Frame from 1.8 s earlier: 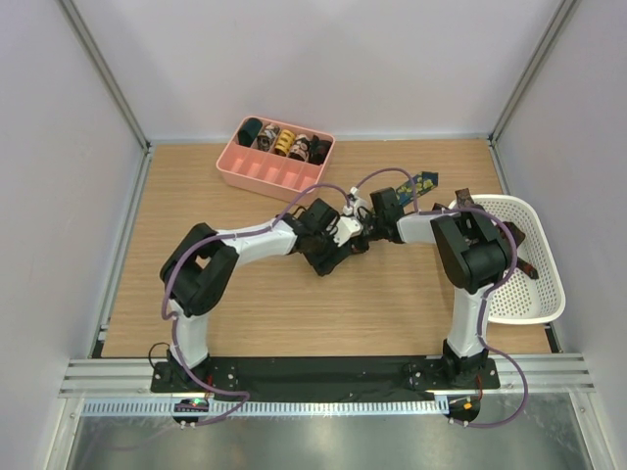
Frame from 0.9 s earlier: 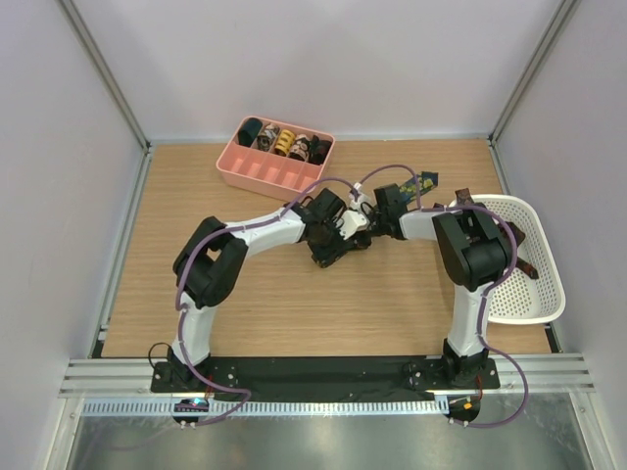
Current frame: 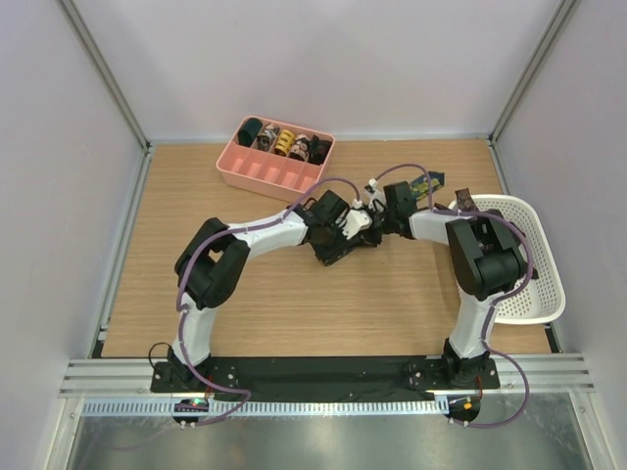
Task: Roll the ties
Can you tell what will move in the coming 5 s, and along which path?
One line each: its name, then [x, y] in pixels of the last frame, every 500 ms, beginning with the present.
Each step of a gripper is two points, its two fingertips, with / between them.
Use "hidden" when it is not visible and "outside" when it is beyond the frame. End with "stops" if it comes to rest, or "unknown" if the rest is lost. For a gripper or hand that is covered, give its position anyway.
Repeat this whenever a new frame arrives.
robot's left gripper: [329, 253]/[334, 261] [331, 253]/[337, 261] [331, 253]/[336, 261] [331, 254]/[336, 261] [331, 254]/[337, 262] [326, 259]/[332, 267] [322, 263]/[328, 271] [321, 264]/[327, 272] [319, 261]/[327, 272] [319, 253]/[330, 270] [329, 224]/[344, 243]
robot's right gripper: [339, 241]/[346, 244] [375, 215]/[384, 221] [356, 258]/[366, 255] [309, 297]/[319, 284] [307, 283]/[315, 262] [317, 271]/[324, 252] [318, 271]/[323, 255] [320, 268]/[323, 259] stops

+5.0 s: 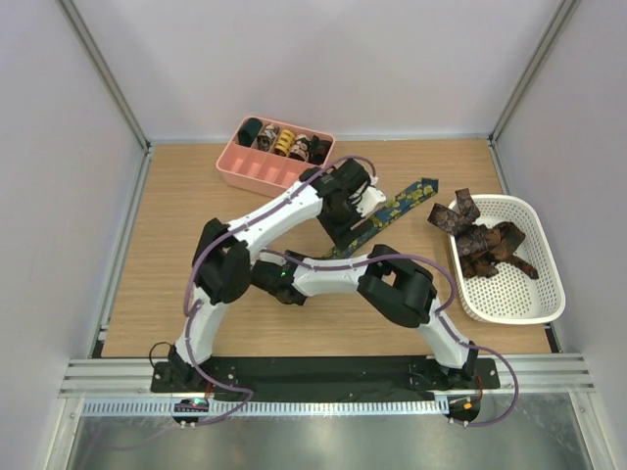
blue and yellow floral tie: [380, 219] [379, 221] [376, 226] [372, 232] [373, 233] [375, 232] [376, 231] [377, 231] [378, 231] stops
robot's left gripper: [331, 229]/[345, 248] [277, 187]/[309, 196] [247, 205]/[274, 198] [293, 225]/[320, 243] [305, 242]/[326, 265] [317, 252]/[334, 277] [319, 248]/[336, 272] [329, 255]/[336, 267] stops
robot's right gripper: [320, 268]/[323, 260] [320, 267]/[326, 260] [316, 267]/[323, 261] [315, 264]/[320, 261] [322, 261]/[325, 261] [325, 259]/[329, 259] [326, 258]/[329, 258] [329, 255]/[332, 255] [330, 252]/[340, 253] [334, 251]/[345, 252] [335, 249]/[345, 251]

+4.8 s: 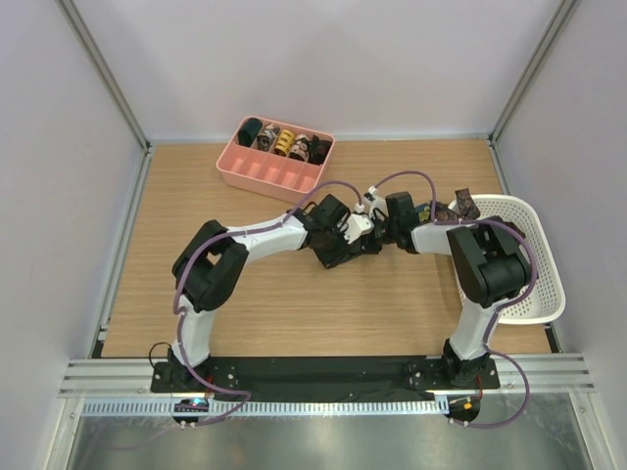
blue and yellow floral tie: [382, 232] [382, 234] [383, 234] [383, 235] [383, 235] [383, 235] [379, 235] [370, 226] stops
robot's right gripper: [335, 250]/[346, 252] [336, 247]/[345, 251] [339, 244]/[347, 249] [347, 227]/[356, 234] [370, 204]/[381, 209] [396, 229]/[404, 231] [397, 239]/[403, 240] [389, 209]/[394, 210] [391, 228]/[398, 229] [344, 292]/[351, 286] [307, 286]/[315, 272]

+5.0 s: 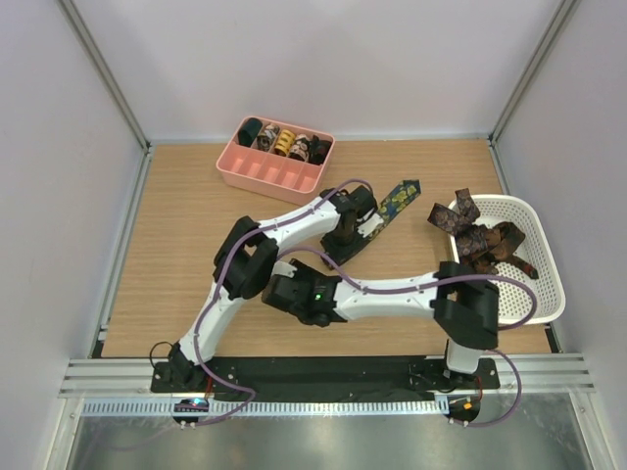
blue and yellow floral tie: [373, 223] [367, 232] [366, 234] [366, 234] [369, 236] [372, 239] [377, 243] [373, 247] stops
robot's left gripper: [332, 261]/[338, 269] [320, 275]/[327, 282] [316, 278]/[323, 286] [316, 275]/[325, 286] [315, 254]/[336, 278] [302, 203]/[333, 221] [252, 205]/[288, 206] [252, 214]/[286, 212] [297, 233]/[325, 252] [316, 248]/[336, 275] [329, 248]/[345, 275]
robot's right gripper: [306, 287]/[315, 273] [316, 283]/[322, 265] [317, 277]/[321, 267] [318, 277]/[321, 269] [318, 277]/[322, 269] [323, 278]/[328, 270] [325, 273]/[333, 267] [324, 271]/[331, 268] [328, 270]/[333, 269] [332, 268]/[336, 268] [335, 268]/[339, 268]

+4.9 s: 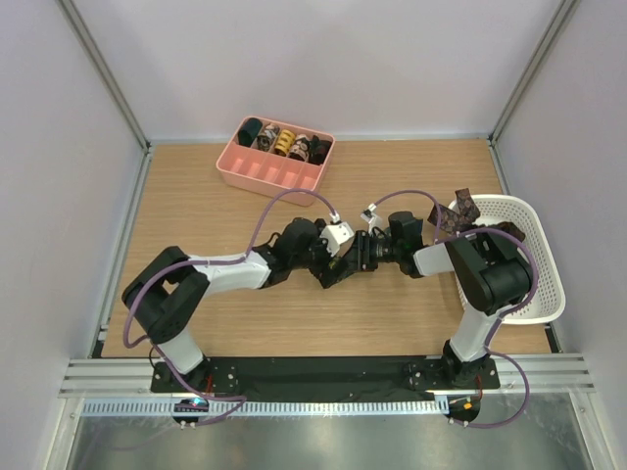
blue and yellow floral tie: [373, 251] [373, 251] [375, 251] [376, 251] [376, 251] [376, 250] [375, 246] [368, 242] [365, 240] stops
robot's left gripper: [328, 246]/[345, 274] [333, 258]/[347, 286] [343, 261]/[350, 277] [343, 265]/[349, 277] [333, 264]/[344, 282] [335, 267]/[341, 277] [333, 264]/[340, 273] stops
robot's right gripper: [335, 268]/[339, 268] [336, 267]/[340, 268] [337, 266]/[341, 267] [337, 266]/[341, 267] [337, 266]/[340, 268] [337, 265]/[341, 266] [340, 253]/[349, 256] [372, 245]/[382, 249] [374, 233]/[383, 236] [379, 236]/[393, 239] [341, 290]/[355, 279]

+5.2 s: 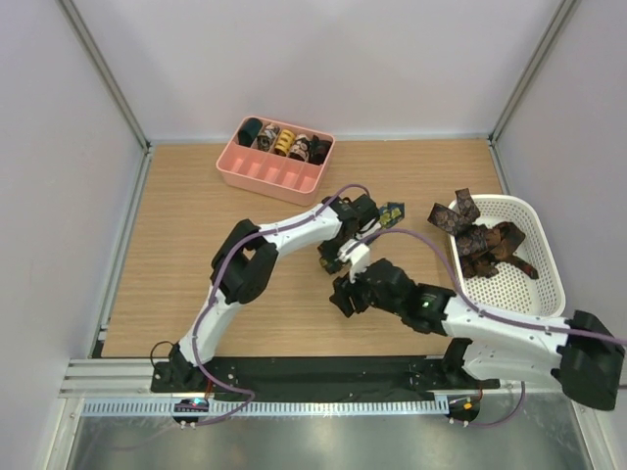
blue and yellow floral tie: [363, 237] [358, 238] [356, 239] [356, 239] [356, 238] [357, 238] [358, 238] [355, 242] [347, 242] [336, 244] [325, 247]
robot's left gripper: [327, 264]/[336, 272] [320, 268]/[328, 276] [317, 272]/[326, 280] [317, 272]/[326, 279] [319, 269]/[327, 277] [314, 262]/[330, 277] [322, 239]/[343, 259] [299, 191]/[331, 210] [231, 198]/[270, 194] [230, 218]/[265, 210] [257, 242]/[288, 246]
robot's right gripper: [331, 297]/[343, 285] [305, 293]/[317, 272] [312, 283]/[319, 263] [316, 279]/[322, 262] [322, 270]/[326, 259] [323, 269]/[328, 259] [323, 271]/[327, 260] [321, 275]/[327, 264] [315, 275]/[324, 264] [309, 270]/[317, 263] [308, 267]/[313, 264]

